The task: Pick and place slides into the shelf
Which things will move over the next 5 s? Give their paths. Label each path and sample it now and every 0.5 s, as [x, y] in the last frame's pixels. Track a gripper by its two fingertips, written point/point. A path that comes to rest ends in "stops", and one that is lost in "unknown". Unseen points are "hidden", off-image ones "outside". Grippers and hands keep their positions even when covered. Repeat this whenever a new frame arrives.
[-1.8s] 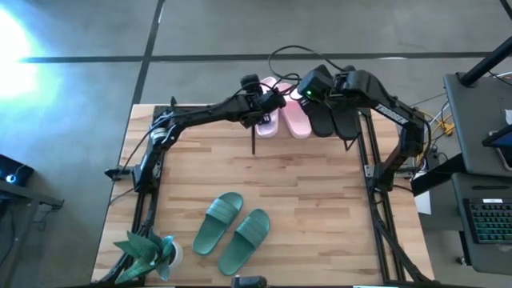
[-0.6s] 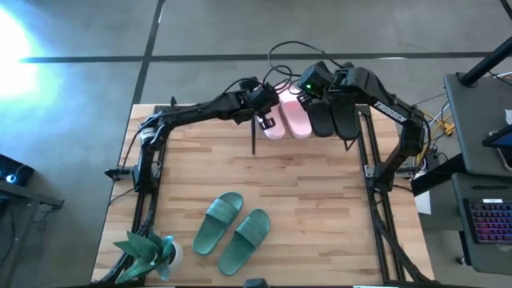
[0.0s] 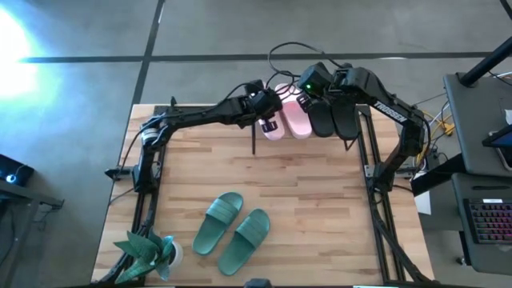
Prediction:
robot's left gripper: [268, 98]/[270, 103] [273, 103]/[276, 111] [270, 107]/[274, 114] [255, 116]/[255, 117] [257, 106]/[257, 106] [259, 107]/[259, 107] [257, 104]/[257, 104] [254, 103]/[254, 103] [248, 102]/[248, 102] [252, 112]/[252, 112] [251, 111]/[252, 111]
robot's right gripper: [318, 85]/[319, 85] [319, 85]/[319, 85] [319, 86]/[319, 85] [317, 90]/[317, 90] [317, 92]/[317, 92] [308, 99]/[308, 99] [278, 99]/[278, 99] [282, 97]/[282, 97] [274, 92]/[274, 91] [267, 93]/[267, 93] [268, 91]/[268, 91]

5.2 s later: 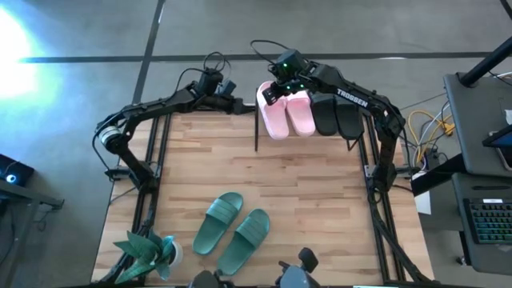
robot's left gripper: [249, 109]/[252, 109] [252, 112]/[255, 112] [257, 115]/[260, 115] stops
robot's right gripper: [268, 91]/[269, 91] [269, 89]/[269, 89] [270, 90]/[270, 90] [267, 92]/[267, 91] [258, 95]/[258, 95] [253, 96]/[254, 96] [261, 95]/[261, 95] [262, 91]/[262, 91] [287, 102]/[287, 102] [302, 114]/[302, 114] [293, 124]/[293, 123]

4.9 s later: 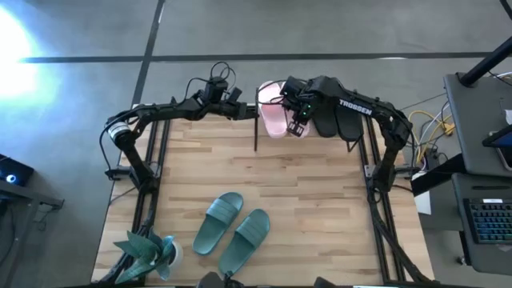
robot's right gripper: [297, 123]/[297, 123] [292, 123]/[292, 123] [281, 130]/[281, 130] [272, 133]/[272, 133] [266, 126]/[266, 126] [277, 134]/[277, 134] [265, 130]/[265, 130] [272, 119]/[272, 119] [299, 122]/[299, 122] [284, 127]/[284, 127] [285, 126]/[285, 126]

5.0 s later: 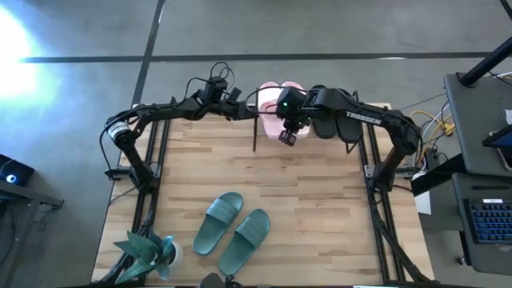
pink slide: [272, 110] [272, 110] [272, 110] [272, 110] [272, 110] [272, 110] [266, 113] [260, 115] [258, 116] [254, 117] [251, 116]
pink slide: [295, 110] [295, 110] [295, 110] [295, 110] [294, 110] [294, 110] [289, 113] [284, 116] [282, 117] [278, 117] [275, 117]
black slide: [322, 111] [322, 111] [322, 111] [322, 111] [320, 112] [319, 113] [316, 117] [311, 120] [309, 122] [306, 122] [302, 122]
black slide: [346, 116] [346, 116] [346, 116] [346, 116] [346, 116] [346, 116] [341, 121] [336, 124] [334, 124] [330, 125] [326, 126]
black-framed wooden shelf: [305, 121] [305, 121] [305, 121] [305, 121] [305, 121] [305, 121] [300, 124] [295, 126] [293, 127] [290, 127] [286, 127]
robot's left gripper: [258, 116]/[258, 116] [258, 116]/[258, 116] [258, 116]/[258, 116] [258, 116]/[258, 116] [258, 117]/[258, 117] [258, 117]/[258, 117] [253, 113]/[253, 113] [248, 123]/[251, 125] [248, 132]/[251, 134] [242, 130]/[247, 133] [237, 131]/[243, 134]
robot's right gripper: [285, 126]/[285, 126] [272, 137]/[272, 137] [275, 123]/[275, 123] [316, 119]/[316, 118] [316, 130]/[316, 129] [309, 126]/[309, 126] [306, 122]/[306, 122] [304, 123]/[305, 122] [306, 121]/[306, 120] [307, 123]/[307, 123] [309, 127]/[309, 127]

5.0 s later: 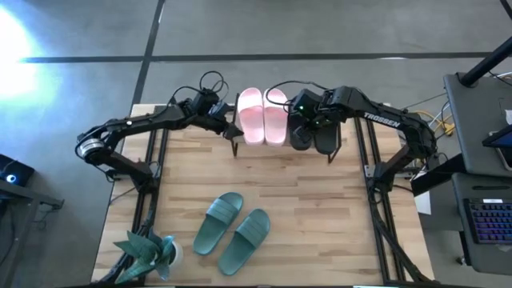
pink slide: [251, 116] [246, 119] [241, 118] [240, 118] [240, 118] [241, 118] [244, 119] [245, 118] [246, 118] stops
pink slide: [275, 117] [270, 119] [266, 119] [265, 118] [265, 118] [265, 119] [268, 119] [270, 118] [271, 118] stops
black slide: [302, 122] [296, 124] [291, 125] [290, 125] [290, 125] [291, 125] [294, 125] [294, 124] [296, 124] [297, 121] [298, 118]
black-framed wooden shelf: [286, 127] [282, 129] [277, 129] [276, 129] [276, 129] [277, 129] [279, 130] [280, 129] [282, 129] [283, 127] [284, 124]
robot's left gripper: [237, 131]/[243, 134] [233, 135]/[237, 135] [222, 122]/[221, 117] [214, 137]/[215, 134] [214, 132]/[214, 135] [218, 135]/[218, 135] [229, 145]/[229, 145] [231, 144]/[231, 144] [232, 144]/[232, 144] [235, 142]/[235, 142] [230, 146]/[230, 146]
robot's right gripper: [309, 127]/[309, 127] [309, 127]/[309, 127] [308, 126]/[308, 126] [308, 125]/[308, 125] [308, 125]/[308, 125] [308, 125]/[308, 125] [324, 137]/[324, 137] [345, 154]/[346, 154] [337, 161]/[337, 161] [333, 147]/[334, 147] [341, 149]/[341, 149]

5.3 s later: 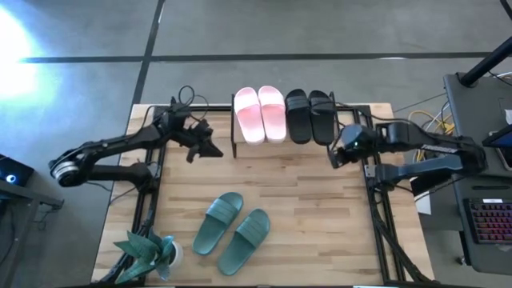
green slide: [244, 242] [244, 242] [244, 242] [244, 242] [244, 242] [244, 242] [243, 242] [251, 228] [261, 211] [273, 212] [278, 221]
robot's left gripper: [223, 153]/[223, 153] [219, 154]/[219, 154] [217, 175]/[217, 175] [209, 192]/[209, 192] [189, 211]/[189, 211] [190, 201]/[190, 201] stops
robot's right gripper: [333, 158]/[333, 158] [309, 183]/[309, 183] [300, 221]/[301, 220] [292, 255]/[292, 255] [258, 256]/[264, 247] [253, 243]/[262, 233] [248, 241]/[255, 230] [250, 230]/[255, 220] [270, 199]/[270, 199] [287, 209]/[287, 209] [302, 205]/[302, 205]

